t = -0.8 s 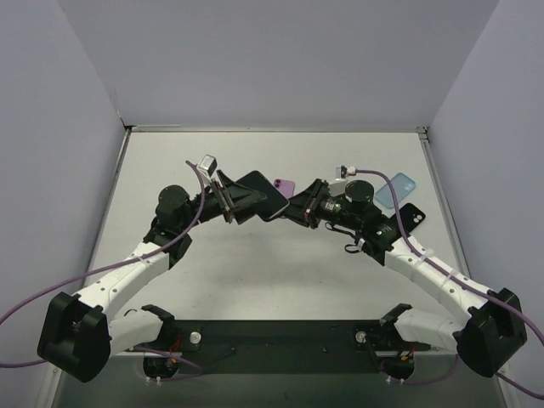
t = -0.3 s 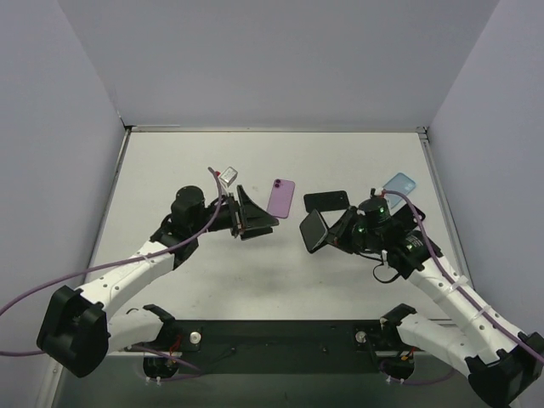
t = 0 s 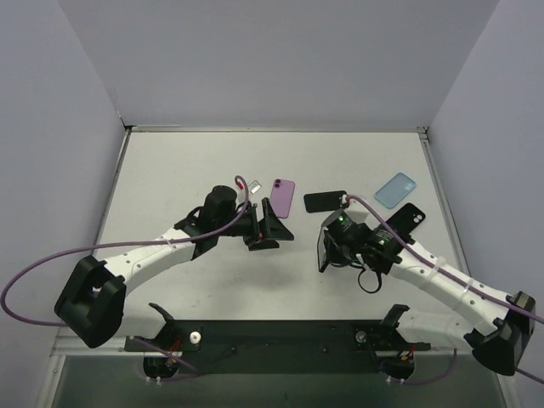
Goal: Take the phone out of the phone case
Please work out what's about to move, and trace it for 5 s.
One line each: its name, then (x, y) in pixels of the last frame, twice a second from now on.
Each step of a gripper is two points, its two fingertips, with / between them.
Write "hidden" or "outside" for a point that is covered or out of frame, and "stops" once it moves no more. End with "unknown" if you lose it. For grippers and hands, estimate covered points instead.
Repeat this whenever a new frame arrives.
light blue phone: (323, 250) (312, 255) (304, 256) (308, 253) (310, 258) (304, 263) (301, 262) (302, 260) (304, 258) (290, 247) (265, 230)
black phone case: (324, 250) (312, 255) (305, 256) (309, 253) (311, 258) (305, 263) (302, 262) (304, 260) (306, 258) (314, 250) (330, 233)
robot's left gripper: (278, 244)/(293, 236) (278, 256)/(294, 247) (286, 262)/(303, 254) (282, 261)/(300, 255) (274, 264)/(294, 260) (276, 264)/(294, 259) (278, 268)/(292, 263) (285, 269)/(293, 267) (296, 265)/(296, 265) (286, 248)/(286, 248) (259, 242)/(259, 242)
robot's right gripper: (328, 253)/(332, 254) (317, 260)/(322, 260) (307, 265)/(312, 265) (312, 261)/(316, 261) (318, 270)/(323, 269) (303, 275)/(308, 274) (298, 275)/(303, 274) (297, 275)/(302, 274) (303, 272)/(307, 271) (307, 257)/(311, 256) (333, 248)/(338, 249)

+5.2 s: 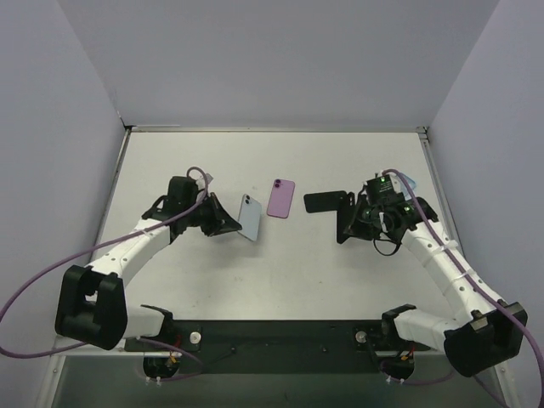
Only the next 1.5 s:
light blue phone: (250, 218) (240, 221) (239, 228) (239, 228)
black phone case: (345, 218) (361, 235) (363, 243) (363, 243)
robot's left gripper: (240, 227)/(240, 227) (231, 229)/(231, 229) (219, 242)/(234, 229) (205, 243)/(224, 236)
robot's right gripper: (346, 232)/(351, 233) (357, 245)/(368, 254) (378, 238)/(399, 257) (393, 243)/(417, 263)

